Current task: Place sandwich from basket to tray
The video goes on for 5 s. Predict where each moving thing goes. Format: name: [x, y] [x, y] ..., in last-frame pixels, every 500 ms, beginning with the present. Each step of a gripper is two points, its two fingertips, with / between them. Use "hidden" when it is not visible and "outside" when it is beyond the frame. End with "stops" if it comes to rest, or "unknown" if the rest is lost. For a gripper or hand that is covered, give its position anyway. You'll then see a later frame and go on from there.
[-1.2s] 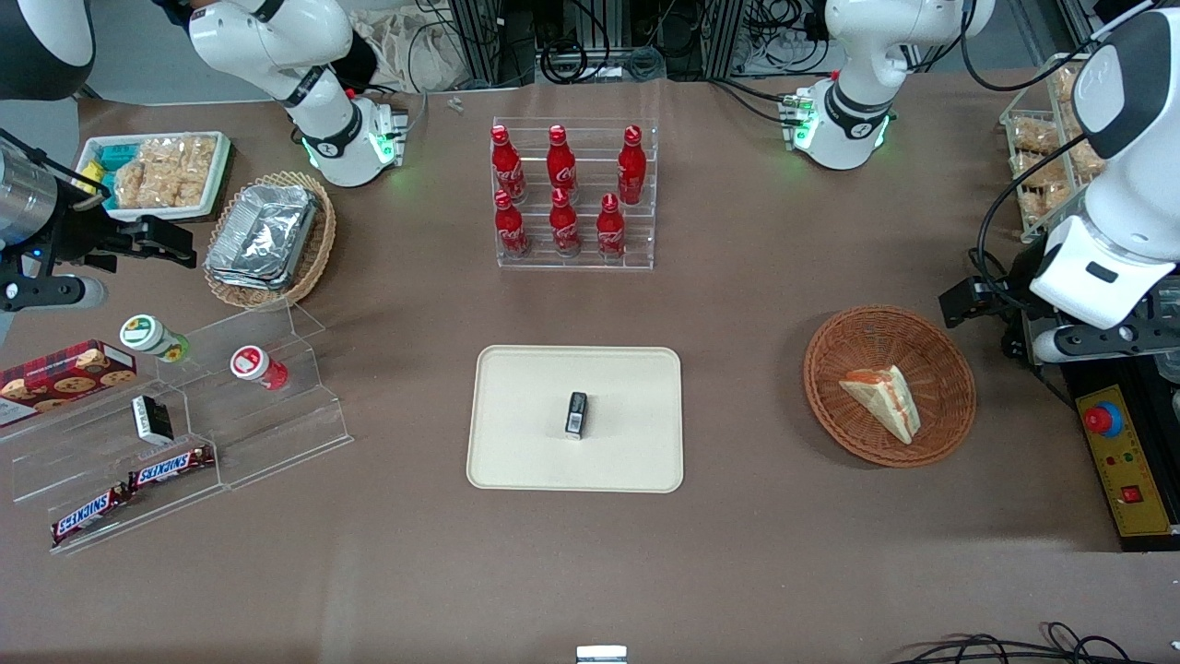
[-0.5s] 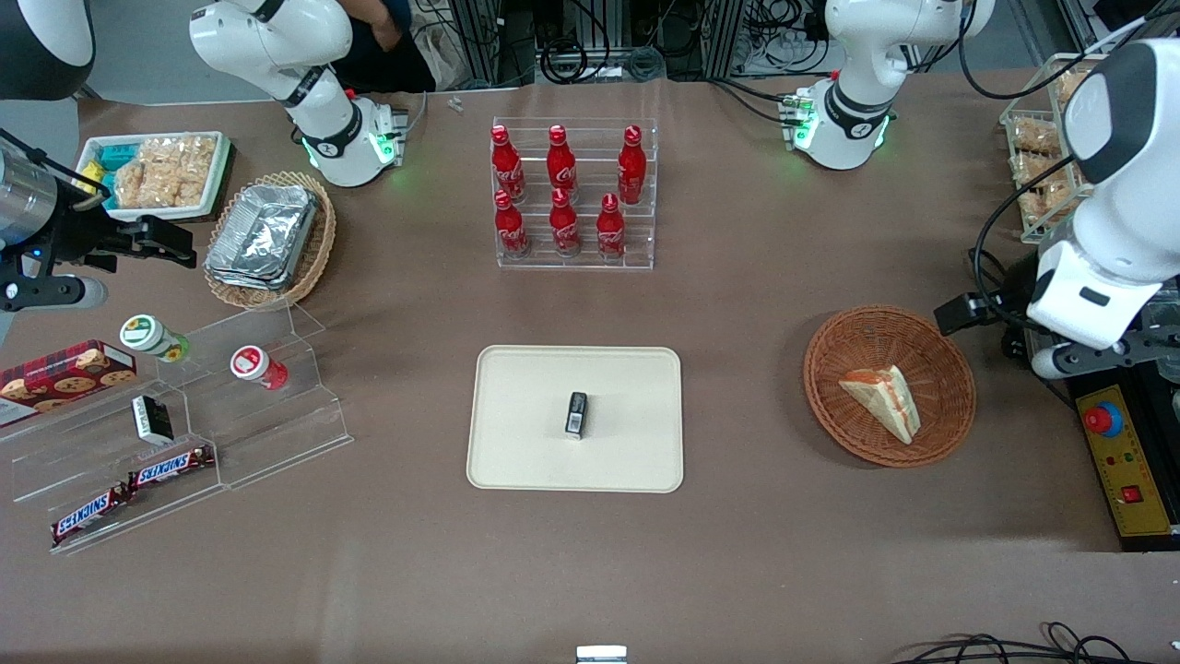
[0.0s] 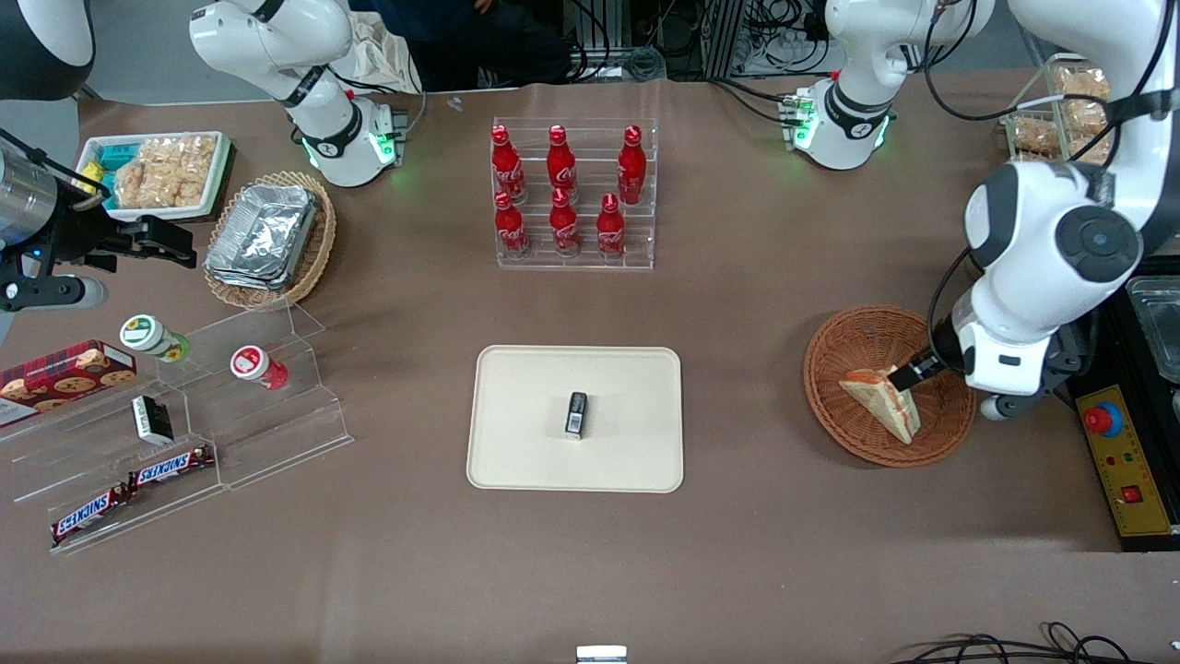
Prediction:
wrapped triangular sandwich: [885, 400] [885, 400] [885, 400] [885, 400] [885, 400] [886, 401] [892, 400] [910, 367] [830, 373] [758, 398] [687, 423]
gripper: [904, 390]/[949, 359] [892, 404]/[927, 367] [887, 409]/[919, 373] [876, 409]/[906, 373] [872, 409]/[899, 373] [877, 410]/[894, 387] [886, 404]/[900, 387] [912, 366]/[928, 354] [822, 363]/[838, 357] [682, 407]/[697, 403] [652, 417]/[668, 415]

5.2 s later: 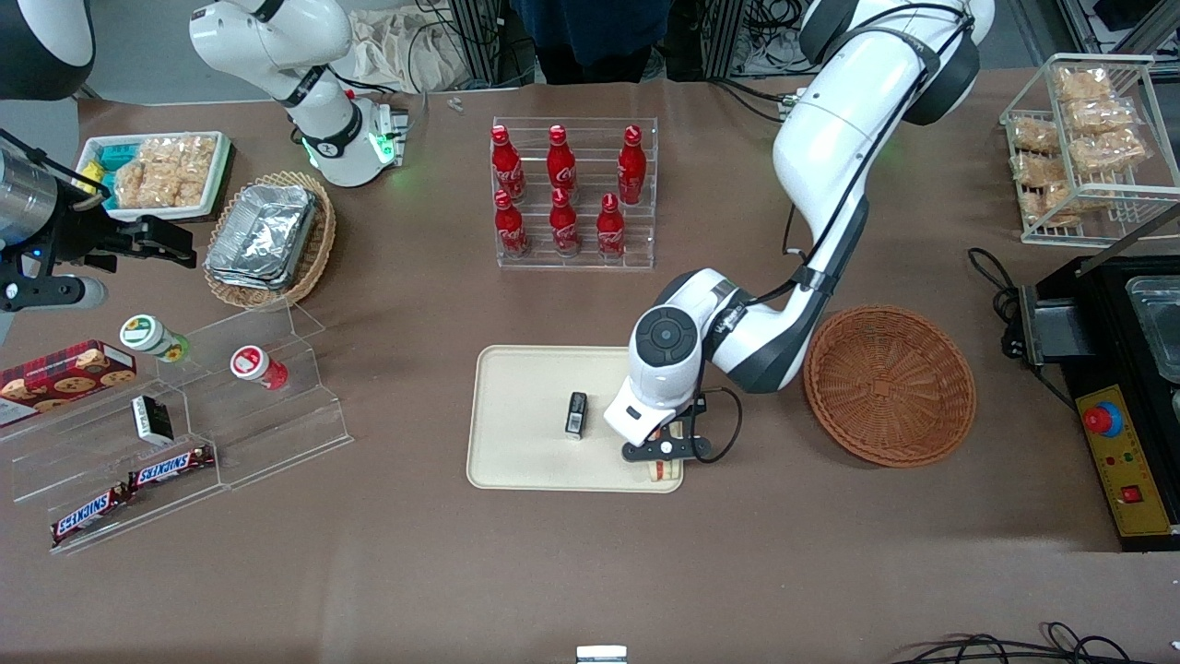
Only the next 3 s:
gripper: [651, 427]/[668, 426] [639, 419]/[657, 418] [622, 421]/[673, 418] [667, 403]/[729, 394] [769, 353]/[830, 335] [895, 322]/[963, 311] [951, 317]/[1024, 311]

